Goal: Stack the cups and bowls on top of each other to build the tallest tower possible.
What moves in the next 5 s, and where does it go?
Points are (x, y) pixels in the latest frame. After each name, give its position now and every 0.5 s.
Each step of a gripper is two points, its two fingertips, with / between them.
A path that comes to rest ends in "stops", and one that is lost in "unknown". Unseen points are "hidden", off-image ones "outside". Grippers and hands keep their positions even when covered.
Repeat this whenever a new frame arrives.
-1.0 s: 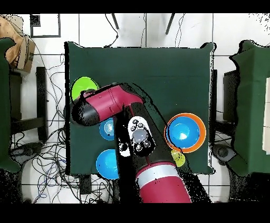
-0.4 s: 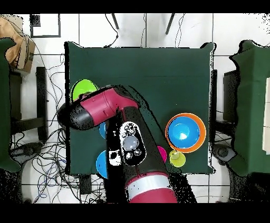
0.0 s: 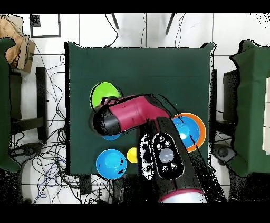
green bowl: (105, 98) (133, 106) (140, 114) (138, 119) (140, 121) (148, 119) (149, 117) (149, 116) (156, 117) (161, 117) (163, 117)
gripper: (119, 98)/(119, 98) (147, 107)/(147, 107) (155, 113)/(155, 113) (152, 117)/(152, 117) (155, 119)/(155, 119) (165, 117)/(165, 117) (166, 115)/(166, 115) (166, 113)/(166, 113) (173, 114)/(173, 114) (179, 114)/(179, 114) (180, 113)/(180, 113)

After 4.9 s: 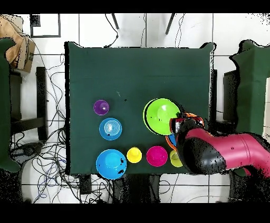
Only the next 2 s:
green bowl: (162, 117) (164, 118) (169, 119) (174, 119) (177, 119)
gripper: (180, 113)/(180, 113) (179, 114)/(179, 114) (185, 116)/(185, 116) (193, 117)/(193, 117) (194, 116)/(194, 116)

